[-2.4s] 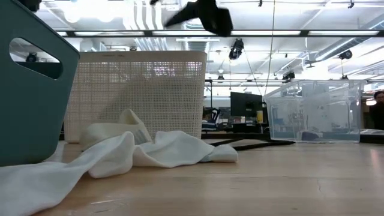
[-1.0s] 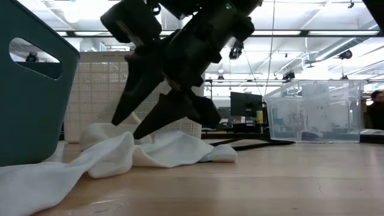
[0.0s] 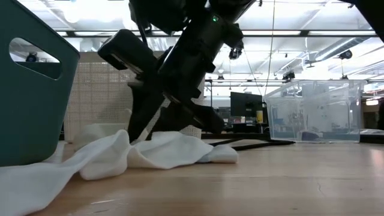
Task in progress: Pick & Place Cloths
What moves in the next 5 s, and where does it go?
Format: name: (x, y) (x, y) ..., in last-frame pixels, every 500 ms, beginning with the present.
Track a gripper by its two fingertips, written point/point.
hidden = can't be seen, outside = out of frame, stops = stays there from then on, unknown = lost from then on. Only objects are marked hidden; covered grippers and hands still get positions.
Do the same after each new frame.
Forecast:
cream cloth with blue stripes: (146, 142) (141, 115) (151, 89) (213, 70) (261, 49) (293, 62) (308, 120) (308, 127) stops
plain white cloth: (94, 168) (95, 160) (95, 156) (93, 167) (93, 167) (93, 167) (93, 167) (93, 167) (93, 167) (97, 163) (108, 151)
robot's right gripper: (130, 147)/(142, 154) (132, 101)/(132, 101) (161, 34)/(161, 34) (218, 24)/(218, 24) (260, 7)/(260, 7) (290, 13)/(290, 13) (290, 38)/(299, 38) (226, 7)/(234, 20) (172, 27)/(183, 46) (168, 119)/(181, 126) (188, 159)/(189, 160)

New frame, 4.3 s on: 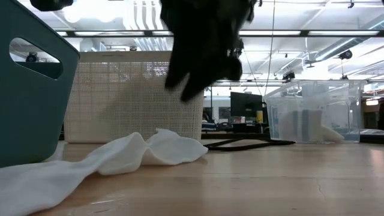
plain white cloth: (93, 167) (104, 156) (114, 145) (125, 133) (210, 80) (244, 43) (278, 39) (298, 72) (322, 112) (329, 130) (329, 131)
robot's right gripper: (170, 87)/(183, 99) (182, 161)/(192, 163) (183, 112)/(183, 112) (191, 52)/(191, 52) (226, 14)/(226, 14) outside outside (310, 23)/(310, 23) (315, 71)/(319, 71) (275, 64)/(285, 69) (234, 5)/(234, 5)

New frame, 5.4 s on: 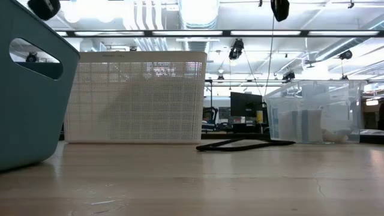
robot's left gripper: outside outside outside outside (40, 3)/outside stops
robot's right gripper: outside outside outside (279, 25)/(279, 25) (292, 9)/(292, 10) (302, 32)/(302, 32) (322, 25)/(322, 25) stops

